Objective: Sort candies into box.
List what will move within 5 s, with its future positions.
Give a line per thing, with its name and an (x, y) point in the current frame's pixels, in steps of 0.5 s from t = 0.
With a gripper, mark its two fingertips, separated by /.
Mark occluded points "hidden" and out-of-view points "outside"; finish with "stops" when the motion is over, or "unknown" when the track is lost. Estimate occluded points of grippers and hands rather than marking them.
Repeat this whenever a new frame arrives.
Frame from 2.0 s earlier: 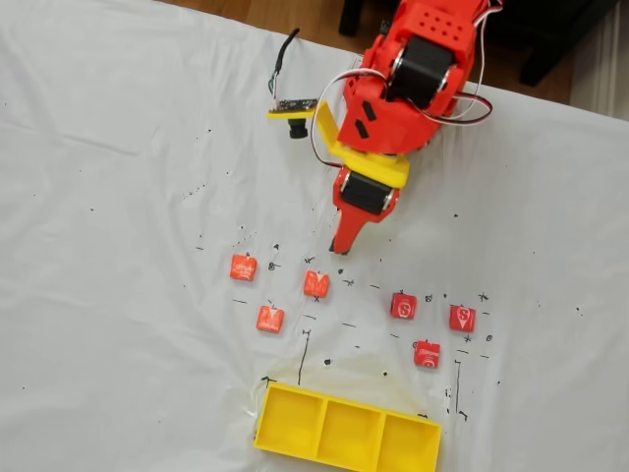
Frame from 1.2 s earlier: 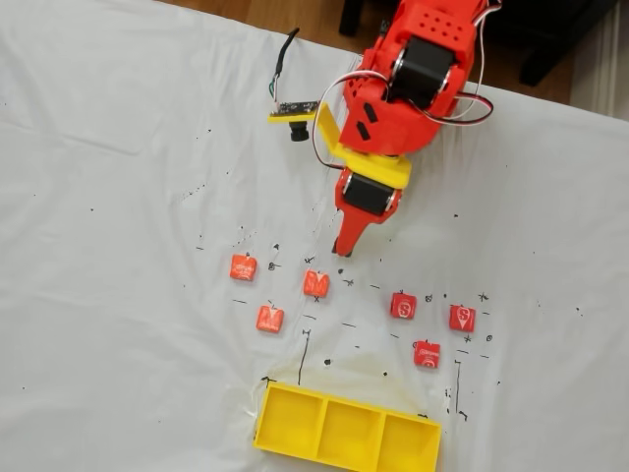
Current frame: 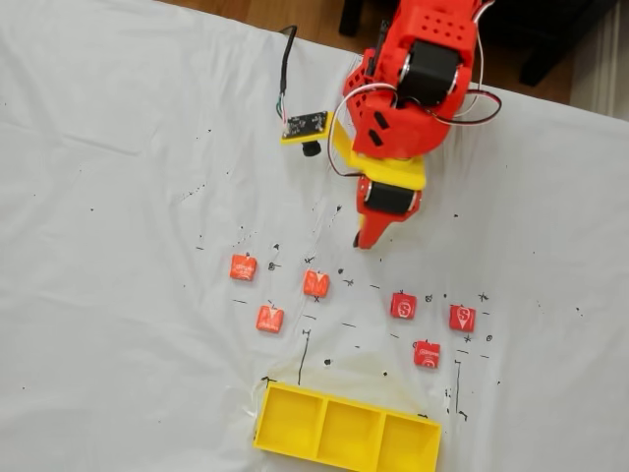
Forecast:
red and yellow gripper: (360, 247)/(358, 242) (420, 236)/(418, 230) (485, 206)/(482, 199) (488, 292)/(486, 284) (486, 301)/(483, 291) (478, 337)/(475, 302) (468, 348)/(466, 302) (455, 348)/(458, 302) (455, 345)/(460, 303) (461, 330)/(462, 306) (464, 336)/(464, 309)

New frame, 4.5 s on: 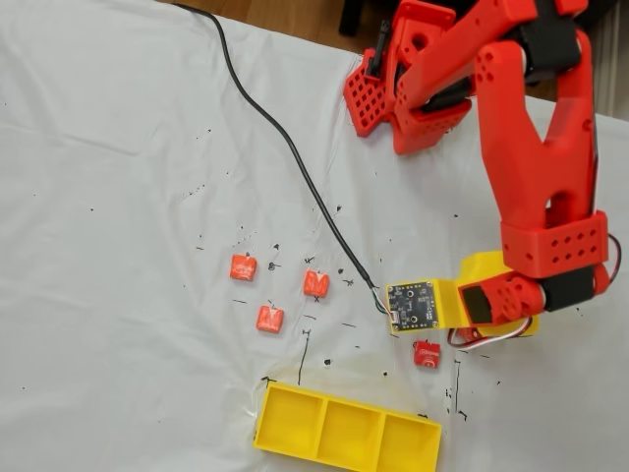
red wrapped candy: hidden hidden (447, 371) (416, 428) (416, 438) (417, 448) (408, 443) (397, 433) stops
red and yellow gripper: (461, 330)/(462, 306) (464, 336)/(464, 309) (450, 396)/(448, 361) (416, 455)/(418, 418) (417, 462)/(419, 426) (418, 469)/(420, 435) (418, 459)/(420, 434) (419, 446)/(421, 430) (443, 361)/(443, 349) (449, 378)/(445, 334) (433, 387)/(431, 337)

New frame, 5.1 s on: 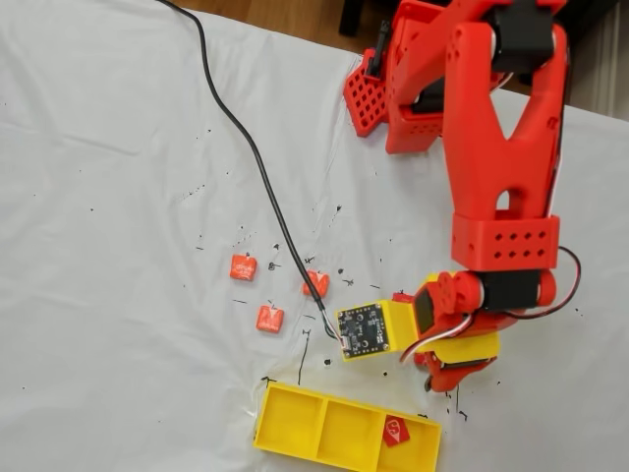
red wrapped candy: (427, 354) (427, 354) (427, 352) (426, 352) hidden hidden hidden hidden (352, 429) stops
red and yellow gripper: (429, 386)/(428, 337) (426, 381)/(427, 336) (424, 366)/(427, 338) (424, 367)/(427, 340) (395, 398)/(398, 368) (358, 431)/(363, 400) (348, 445)/(353, 414) (352, 446)/(355, 410) (368, 454)/(362, 399) (399, 363)/(399, 344) (416, 314)/(415, 294)

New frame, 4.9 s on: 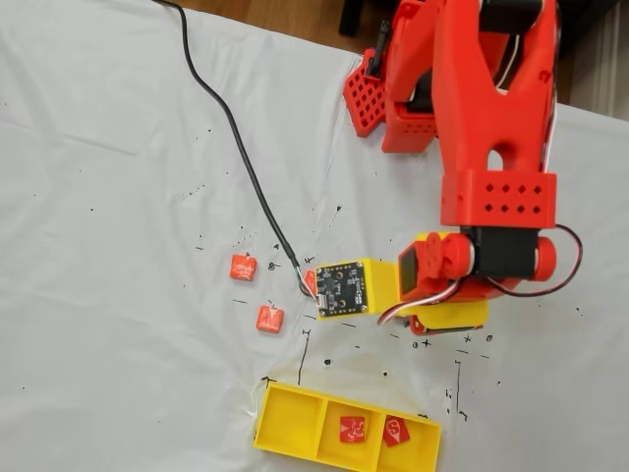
red wrapped candy: (403, 306) (403, 306) (403, 306) (403, 306) hidden hidden hidden hidden hidden hidden (279, 417)
red and yellow gripper: (416, 307)/(416, 295) (416, 344)/(412, 289) (403, 346)/(401, 287) (399, 337)/(401, 288) (384, 345)/(387, 302) (366, 358)/(369, 320) (349, 371)/(352, 338) (295, 408)/(300, 376) (284, 430)/(289, 400) (285, 443)/(290, 406) (292, 452)/(295, 397)

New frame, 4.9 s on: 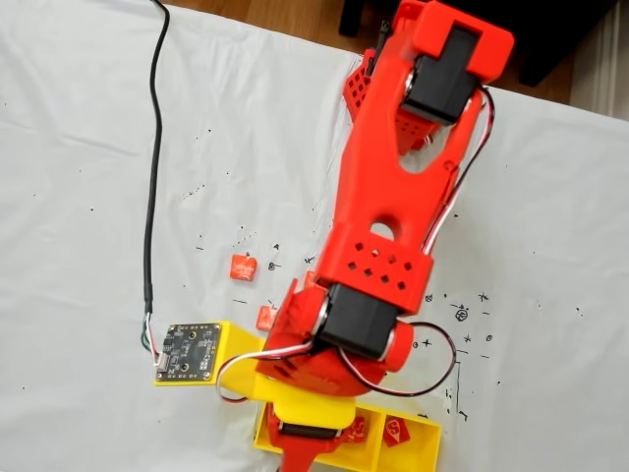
orange wrapped candy: (316, 283) hidden hidden hidden hidden hidden hidden hidden hidden (353, 320) (392, 371)
red and yellow gripper: (286, 470)/(289, 406) (318, 372)/(320, 359) (317, 306)/(318, 295) (320, 304)/(318, 268) (320, 321)/(317, 266) (313, 318)/(312, 265) (313, 313)/(314, 267) (315, 309)/(316, 271) (323, 303)/(324, 277) (352, 341)/(354, 308) (393, 394)/(394, 359)

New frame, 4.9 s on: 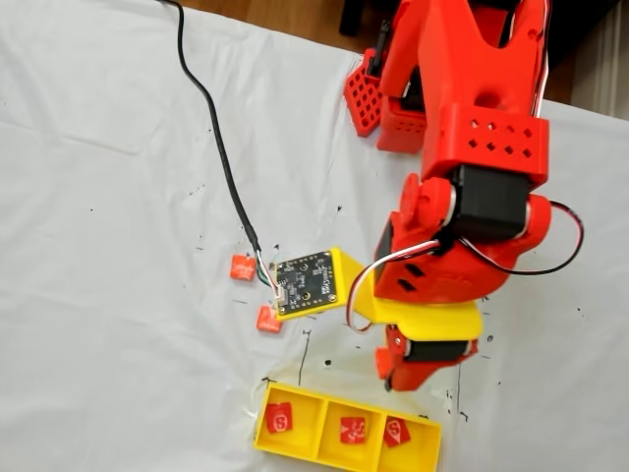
orange wrapped candy: (389, 363) (402, 405) (413, 438) (403, 450) stops
red and yellow gripper: (390, 385)/(391, 350) (404, 428)/(405, 393) (415, 461)/(417, 426) (434, 469)/(418, 426) (424, 459)/(420, 431) (412, 375)/(412, 362) (345, 302)/(345, 291) (310, 303)/(311, 281) (287, 320)/(289, 285) (264, 337)/(266, 289) (263, 351)/(267, 304)

